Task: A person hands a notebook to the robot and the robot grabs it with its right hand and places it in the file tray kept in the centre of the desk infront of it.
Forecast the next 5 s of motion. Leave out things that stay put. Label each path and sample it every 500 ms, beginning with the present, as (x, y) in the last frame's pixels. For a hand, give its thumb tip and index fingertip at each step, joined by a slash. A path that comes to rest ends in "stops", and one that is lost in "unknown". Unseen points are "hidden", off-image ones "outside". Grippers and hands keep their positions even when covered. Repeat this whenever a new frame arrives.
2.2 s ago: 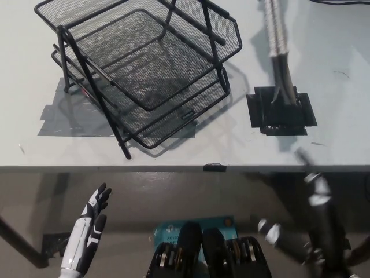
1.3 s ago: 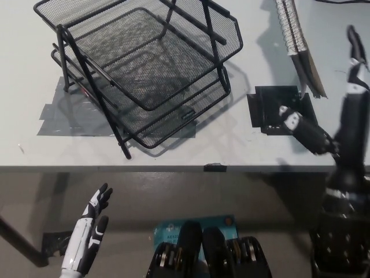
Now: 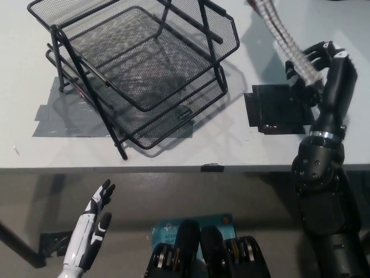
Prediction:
brown spiral notebook: (287, 42) (303, 25) hidden (301, 27) (186, 55) (182, 62) (167, 48) (164, 40) (159, 29) (150, 13) (148, 17)
left robot hand: (108, 213)/(109, 180) (109, 211)/(110, 177) (110, 212)/(111, 179) (112, 216)/(113, 182) (114, 217)/(115, 183) (114, 217)/(116, 184) (115, 218)/(117, 184) (116, 219)/(117, 184) (116, 219)/(118, 184) (117, 218)/(119, 183) (119, 216)/(121, 181)
right robot hand: (288, 64)/(302, 54) (303, 42)/(322, 45) (360, 14)/(366, 3) (333, 47)/(322, 28) (256, 72)/(244, 62) (244, 71)/(227, 56) (225, 62)/(219, 58) (216, 56)/(211, 52) (207, 45)/(200, 33) (194, 31)/(184, 7) (188, 36)/(180, 16)

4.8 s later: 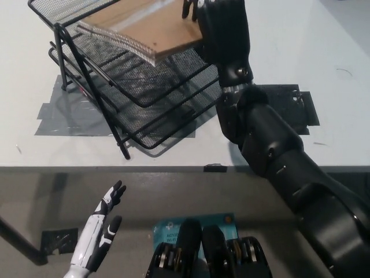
brown spiral notebook: (150, 14) (143, 22) (149, 29) (160, 37) (164, 42) (167, 47) (175, 56) (179, 60) (180, 60) (179, 60) (174, 61)
black mesh sliding file tray: (136, 40) (134, 40) (137, 41) (140, 42) (141, 43) (144, 46) (148, 53) (150, 56) stops
left robot hand: (119, 217)/(120, 181) (120, 216)/(122, 181) (127, 217)/(123, 182) (135, 218)/(122, 185) (137, 219)/(122, 186) (136, 218)/(122, 186) (136, 215)/(122, 184) (136, 212)/(122, 181) (136, 210)/(123, 179) (136, 210)/(123, 179) (138, 214)/(123, 183)
right robot hand: (191, 34)/(184, 17) (182, 41)/(172, 13) (191, 48)/(191, 5) (212, 52)/(220, 0) (224, 55)/(216, 1) (231, 60)/(220, 13) (245, 77)/(235, 22) (264, 95)/(238, 40) (283, 108)/(243, 55) (330, 160)/(301, 91) (277, 277)/(264, 192)

